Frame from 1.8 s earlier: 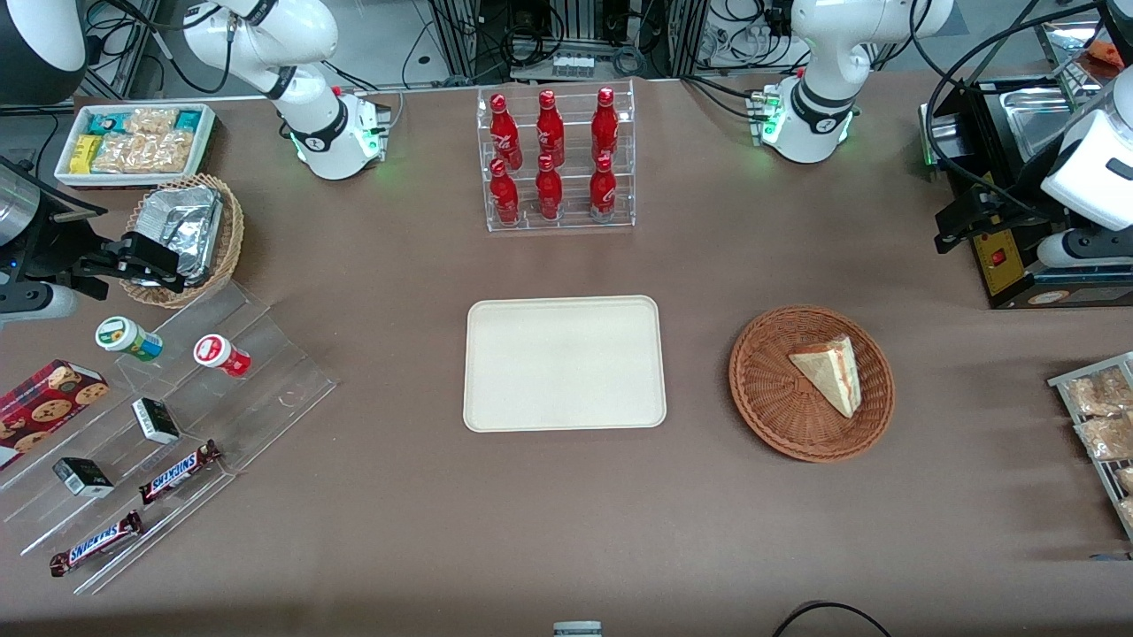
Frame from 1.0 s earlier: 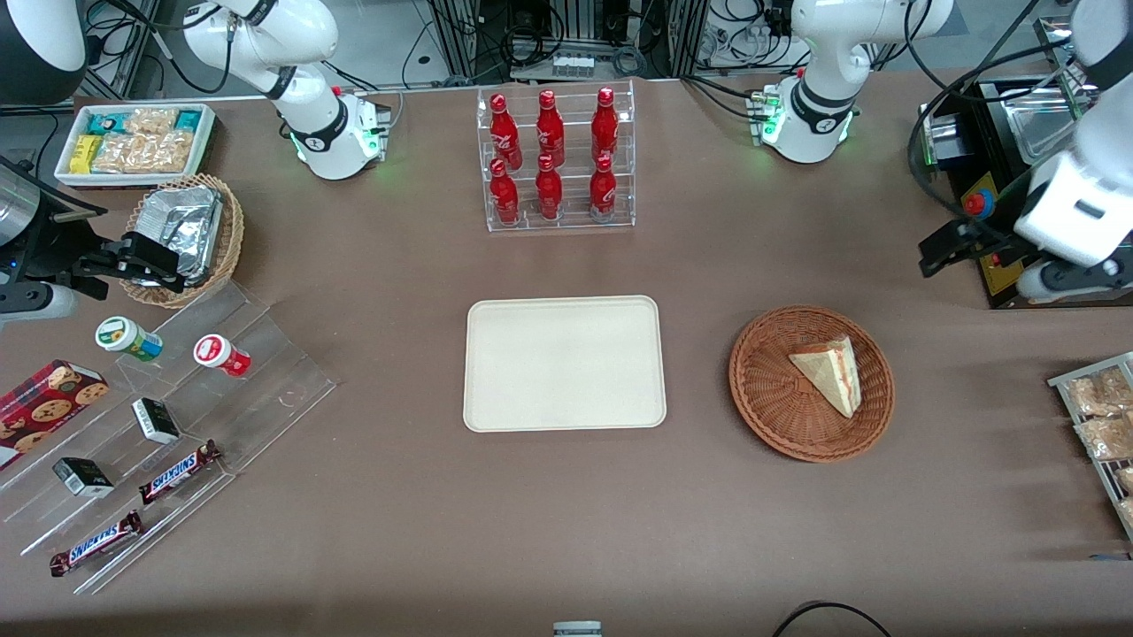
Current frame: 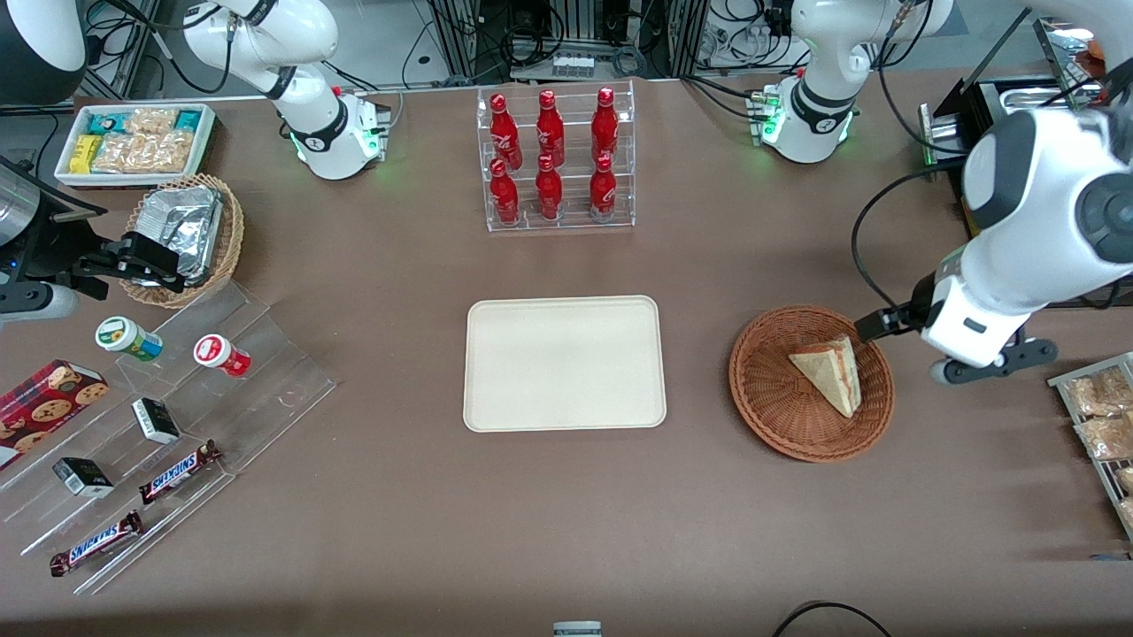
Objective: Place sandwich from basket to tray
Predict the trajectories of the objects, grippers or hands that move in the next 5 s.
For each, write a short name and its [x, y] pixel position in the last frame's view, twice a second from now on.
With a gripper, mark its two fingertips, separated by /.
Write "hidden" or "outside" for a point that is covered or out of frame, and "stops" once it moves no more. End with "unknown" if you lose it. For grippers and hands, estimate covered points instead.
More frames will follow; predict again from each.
triangular sandwich: [832, 373] [832, 373] [832, 373] [832, 373] [832, 373] [832, 373] [832, 373] [832, 376] [849, 377] [867, 379] [830, 382]
gripper: [865, 336]/[924, 321] [856, 362]/[910, 348] [841, 369]/[888, 356] [839, 375]/[880, 353] [829, 367]/[869, 345] [822, 367]/[861, 346] [822, 369]/[850, 352] [830, 366]/[841, 360] [846, 362]/[853, 359] [870, 364]/[878, 360] [840, 366]/[848, 365]

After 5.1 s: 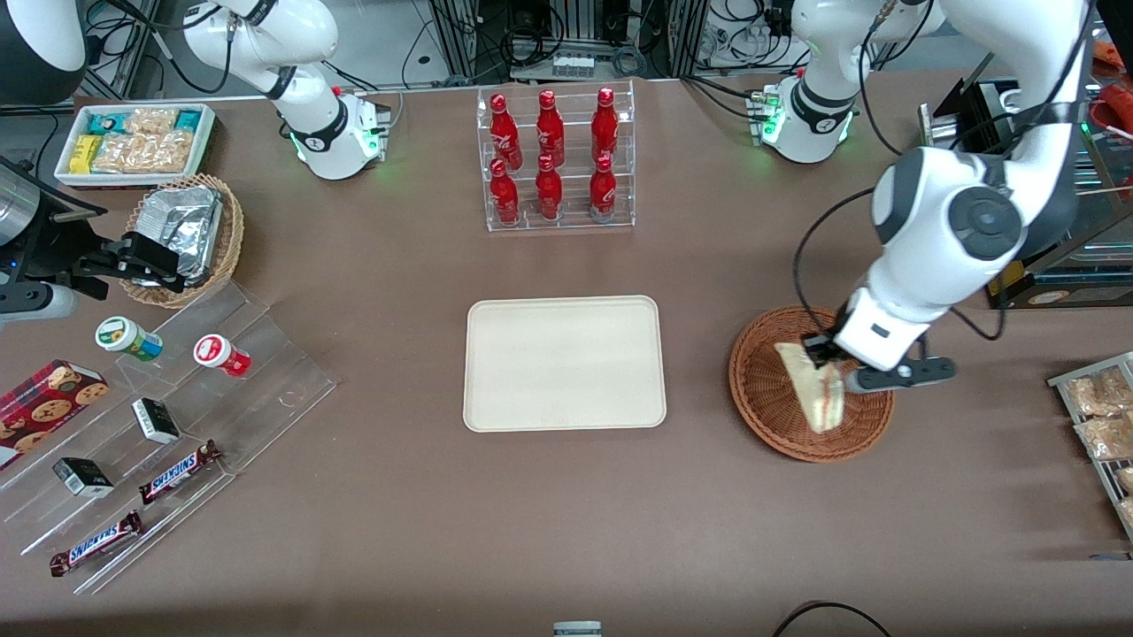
triangular sandwich: [814, 382] [759, 377] [724, 376] [693, 376] [650, 363] [624, 354] [602, 352] [603, 356] [603, 360] stops
gripper: [820, 364]/[828, 363] [757, 357]/[766, 357] [723, 352]/[733, 353] [688, 360]/[696, 359] [647, 345]/[656, 344] [623, 335]/[631, 335] [604, 335]/[611, 336] [606, 337]/[613, 338] [605, 344]/[612, 345] [603, 347]/[610, 348] [597, 352]/[617, 353]

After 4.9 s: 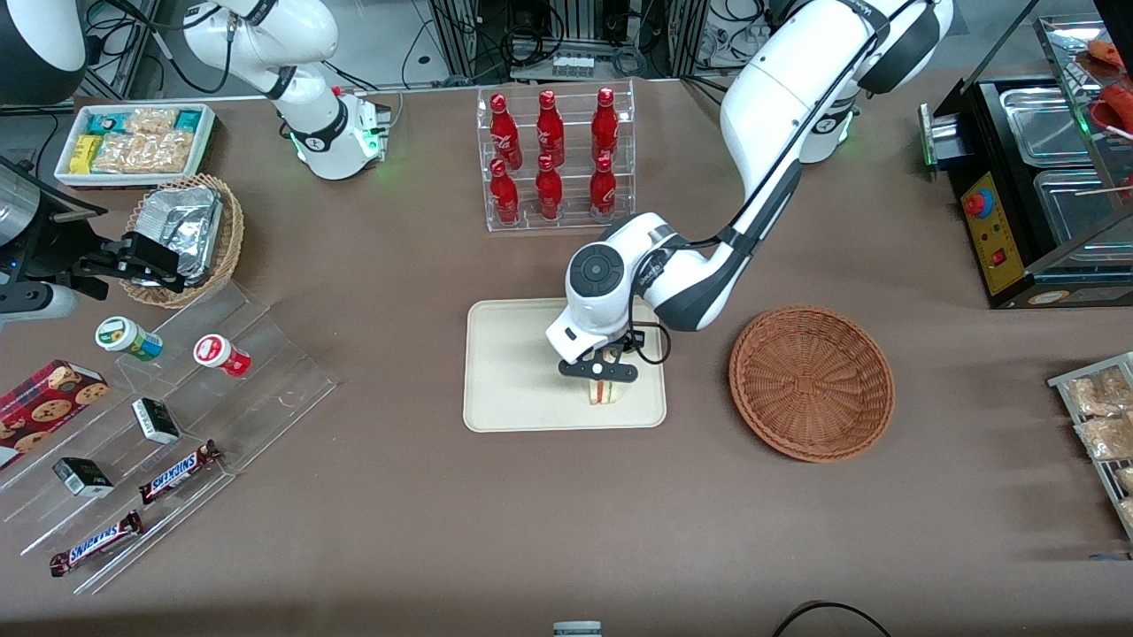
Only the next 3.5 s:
gripper: [600, 352]/[613, 353] [587, 352]/[631, 355] [584, 356]/[633, 359] [583, 352]/[639, 353] [607, 343]/[671, 341] [675, 357]/[743, 348] [765, 347]/[838, 340] [868, 291]/[947, 293]

